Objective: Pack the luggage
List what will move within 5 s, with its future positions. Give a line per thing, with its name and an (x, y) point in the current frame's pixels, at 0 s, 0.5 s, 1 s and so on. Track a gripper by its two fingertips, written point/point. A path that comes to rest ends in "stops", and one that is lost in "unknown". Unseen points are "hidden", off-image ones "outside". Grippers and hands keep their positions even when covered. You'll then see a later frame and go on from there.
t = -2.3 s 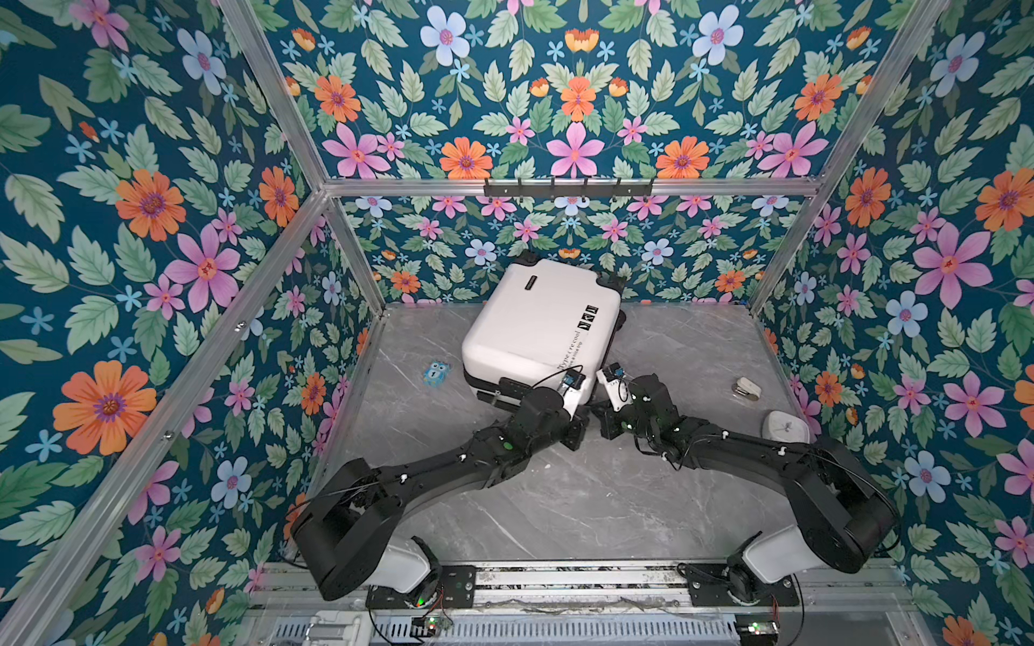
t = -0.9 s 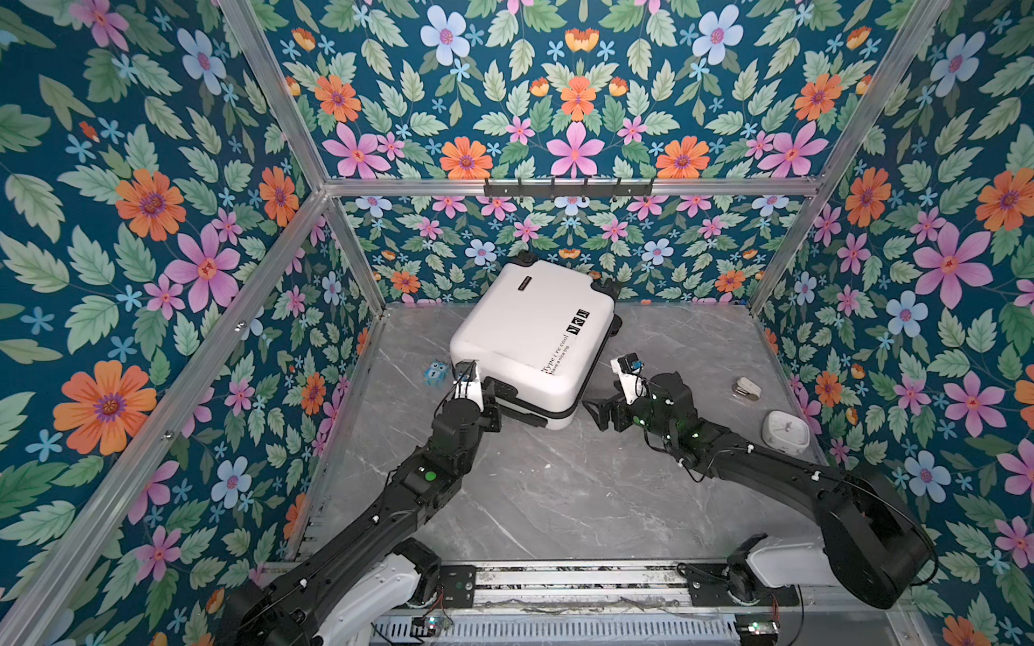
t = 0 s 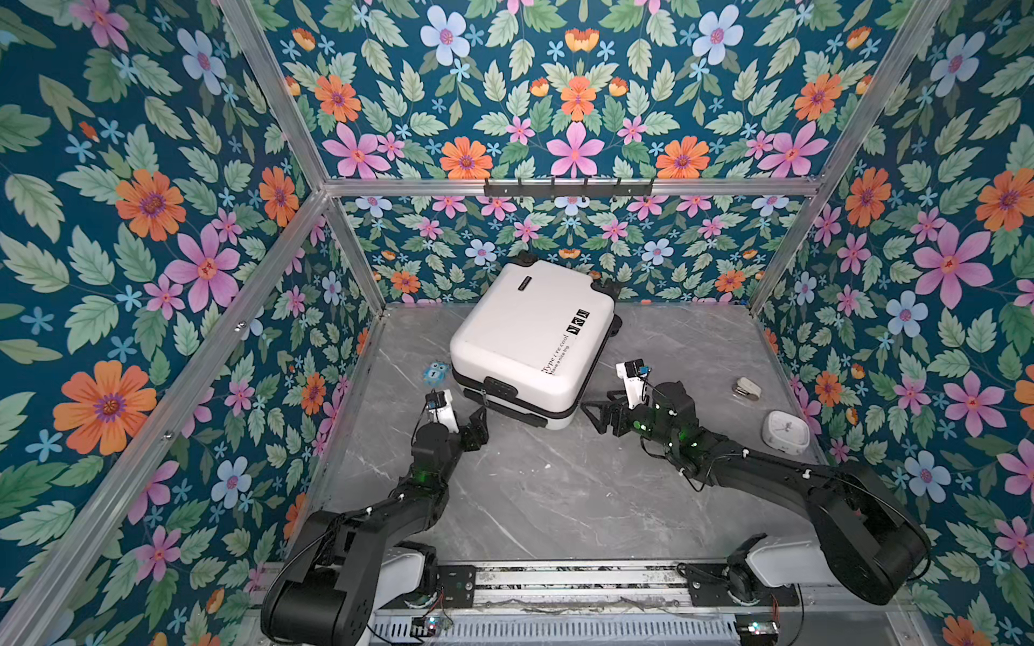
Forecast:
robot's left gripper: (459, 410)/(486, 407) (470, 394)/(490, 395) (473, 390)/(490, 390) (478, 397)/(493, 397) (482, 392)/(491, 391) (486, 393)/(486, 393) (508, 404)/(508, 404) (554, 415)/(554, 415) (581, 412)/(581, 412) (570, 414)/(570, 414) (504, 428)/(524, 423)
robot's right gripper: (582, 404)/(606, 393) (584, 401)/(608, 390) (586, 398)/(611, 386) (586, 397)/(611, 386) (587, 396)/(612, 385) (589, 398)/(615, 387) (578, 396)/(601, 392) (567, 400)/(587, 400) (582, 389)/(604, 391) (609, 386)/(633, 388) (586, 419)/(608, 414)

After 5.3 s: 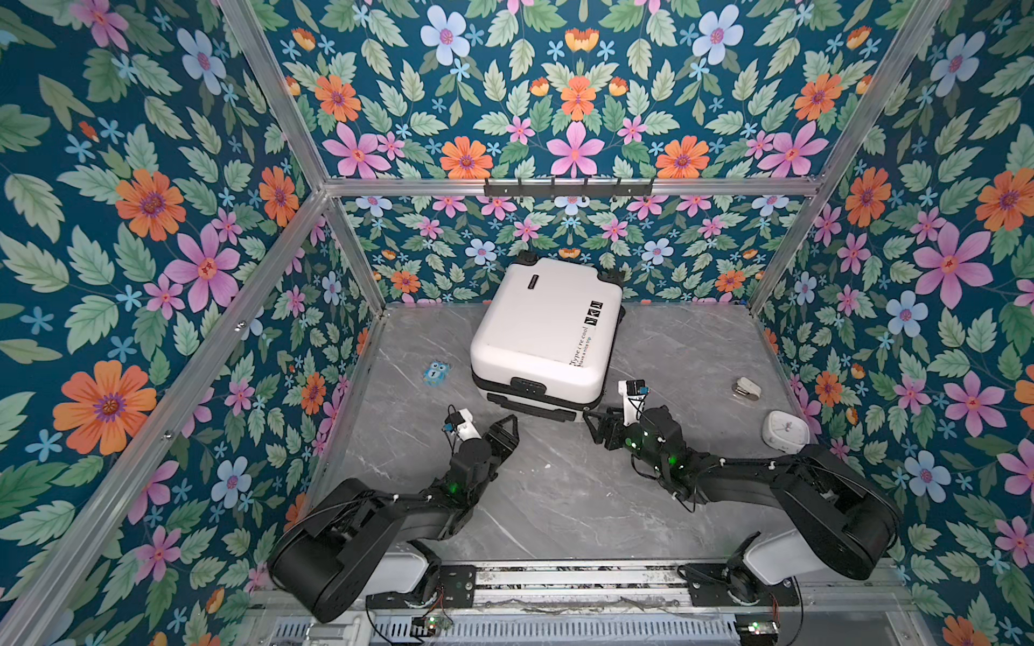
robot's left gripper: (505, 429)/(516, 416) (519, 413)/(521, 401) stops
robot's right gripper: (585, 414)/(607, 409) (588, 415)/(608, 411) (579, 415)/(597, 412) (581, 409)/(592, 408) (589, 413)/(589, 413) (619, 394)/(619, 394) (589, 413)/(601, 408) (576, 415)/(589, 410) stops

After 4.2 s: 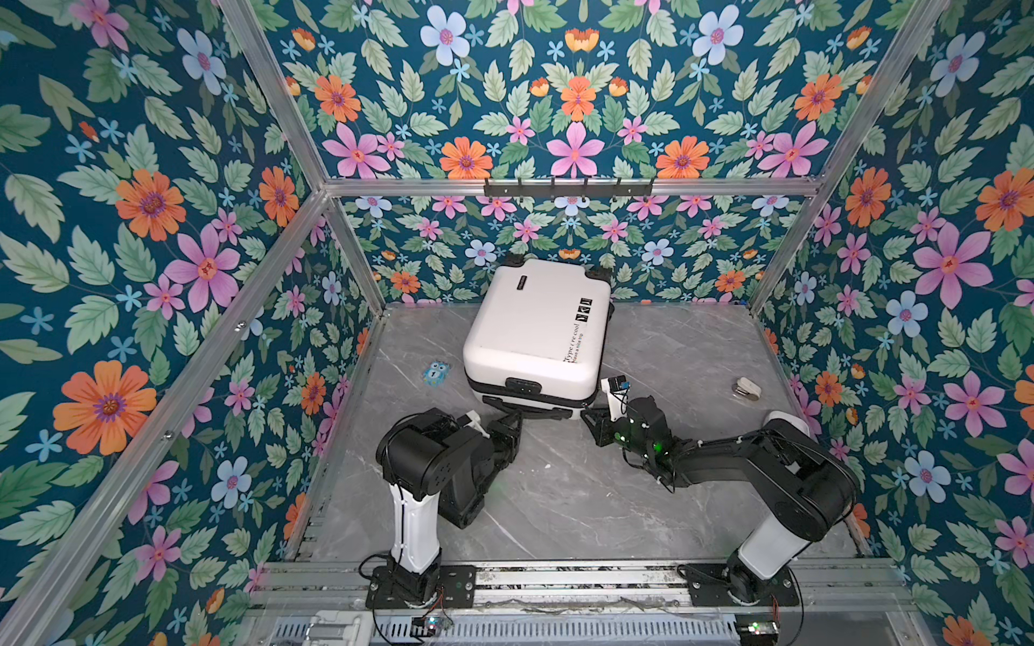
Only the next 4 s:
robot's left gripper: (521, 418)/(521, 414) (522, 417)/(522, 413) (524, 420)/(524, 416) (524, 425)/(524, 421) (533, 429)/(537, 414) (493, 360)/(529, 347) (397, 361)/(441, 350) (396, 399)/(434, 389) (400, 394)/(440, 385)
robot's right gripper: (581, 412)/(587, 410) (582, 409)/(586, 407) (585, 408)/(585, 408) (605, 396)/(606, 396) (608, 389)/(631, 388) (658, 375)/(699, 375) (718, 377)/(759, 391) (698, 406)/(737, 414) (698, 393)/(736, 400)

